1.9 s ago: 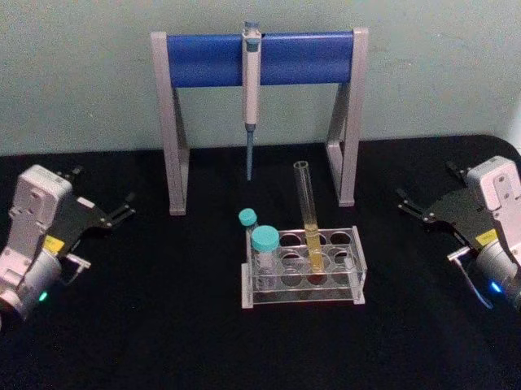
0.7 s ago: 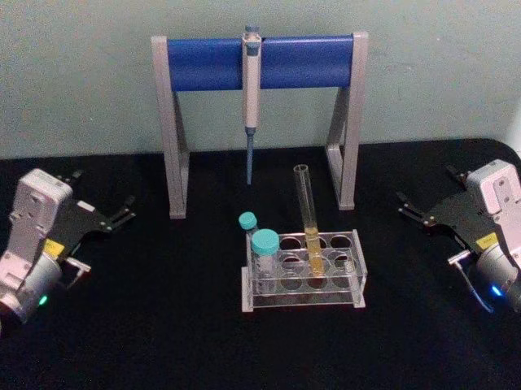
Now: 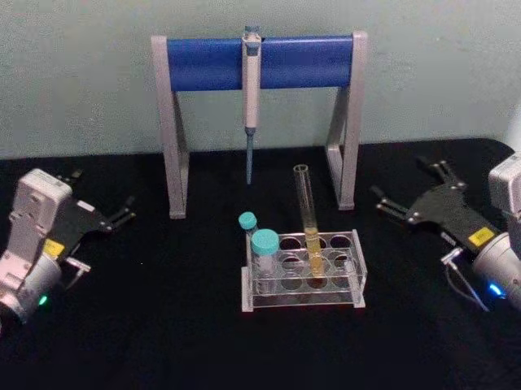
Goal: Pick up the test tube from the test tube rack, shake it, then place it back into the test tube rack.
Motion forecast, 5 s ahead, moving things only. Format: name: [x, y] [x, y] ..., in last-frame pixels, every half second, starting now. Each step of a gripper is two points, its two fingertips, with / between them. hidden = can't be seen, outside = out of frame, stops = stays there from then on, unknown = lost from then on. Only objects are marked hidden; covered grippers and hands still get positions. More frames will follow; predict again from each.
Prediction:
glass test tube with yellow liquid: [309, 220] [309, 220] [309, 220] [309, 220] [309, 220] [309, 220] [311, 218] [314, 215] [315, 212] [318, 197] [330, 158]
robot's right gripper: [377, 193]/[419, 163] [325, 217]/[362, 180] [301, 216]/[335, 181] [293, 210]/[327, 179] [293, 209]/[327, 178] [293, 209]/[327, 178] [300, 202]/[319, 184] [306, 197]/[315, 190] [306, 197]/[315, 190] [314, 174]/[322, 167] [331, 133]/[341, 125]

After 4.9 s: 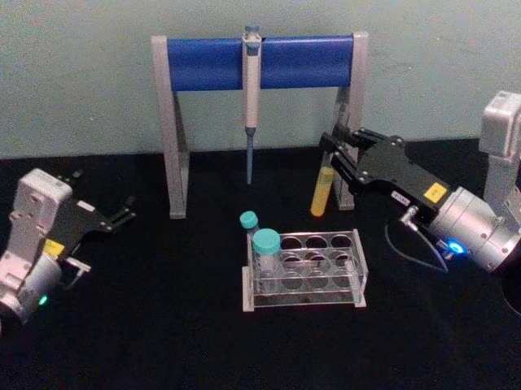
glass test tube with yellow liquid: [331, 160] [330, 150] [331, 154] [348, 166] [361, 148] [325, 151] [353, 164] [355, 163] [328, 162] [333, 173] [363, 159]
robot's right gripper: [328, 139]/[337, 131] [332, 130]/[341, 122] [325, 130]/[334, 121] [348, 167]/[355, 156] [353, 134]/[362, 125] [319, 137]/[327, 127] [349, 175]/[356, 165] [352, 142]/[360, 133] [313, 141]/[321, 131] [335, 172]/[341, 161] [368, 143]/[375, 135]

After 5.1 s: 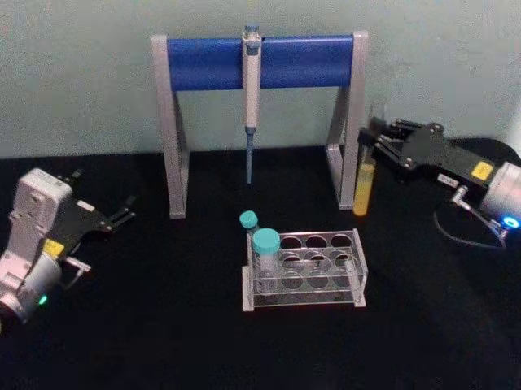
glass test tube with yellow liquid: [369, 156] [340, 153] [328, 158] [328, 168] [327, 178] [322, 191] [318, 204] [318, 213] [317, 220] stops
robot's right gripper: [365, 135]/[373, 127] [334, 125]/[341, 118] [326, 154]/[332, 144] [325, 158]/[331, 148] [322, 164]/[328, 154] [316, 177]/[322, 168] [313, 189]/[319, 180] [312, 198]/[318, 189] [310, 205]/[316, 196] stops

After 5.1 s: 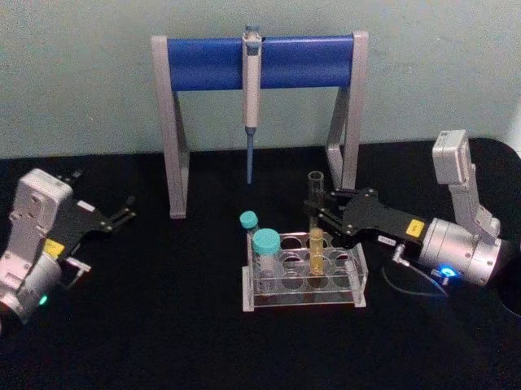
robot's right gripper: [309, 206]/[315, 197] [303, 212]/[319, 189] [300, 219]/[324, 183] [326, 164]/[358, 131] [388, 124]/[437, 104] [389, 184]/[437, 165] stops

